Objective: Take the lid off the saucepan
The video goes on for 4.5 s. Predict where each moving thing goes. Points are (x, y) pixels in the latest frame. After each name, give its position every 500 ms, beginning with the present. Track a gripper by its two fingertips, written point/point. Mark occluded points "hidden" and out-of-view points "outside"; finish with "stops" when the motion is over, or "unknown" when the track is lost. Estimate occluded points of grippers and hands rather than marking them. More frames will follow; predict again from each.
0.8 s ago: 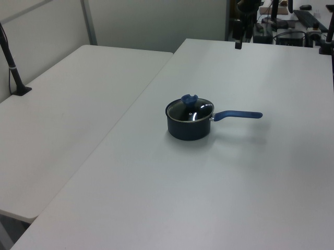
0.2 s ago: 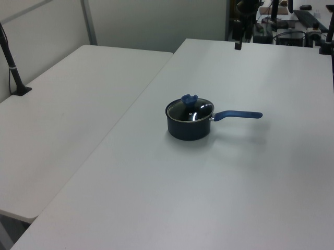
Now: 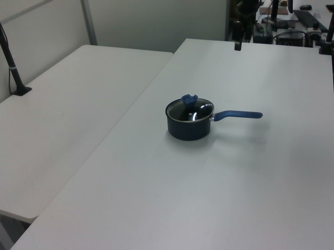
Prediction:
glass lid with blue knob: (190, 109) (190, 109) (190, 109) (190, 109) (190, 109) (193, 109) (198, 94) (207, 86) (214, 84) (214, 94)
robot gripper: (237, 50)/(247, 42) (215, 72)/(224, 60) (193, 96)/(200, 84) (185, 103)/(193, 92) (185, 105)/(192, 97) (187, 104)/(193, 98) (193, 87)/(198, 82) (201, 80)/(207, 75) (209, 79)/(215, 74) (210, 90)/(216, 85)

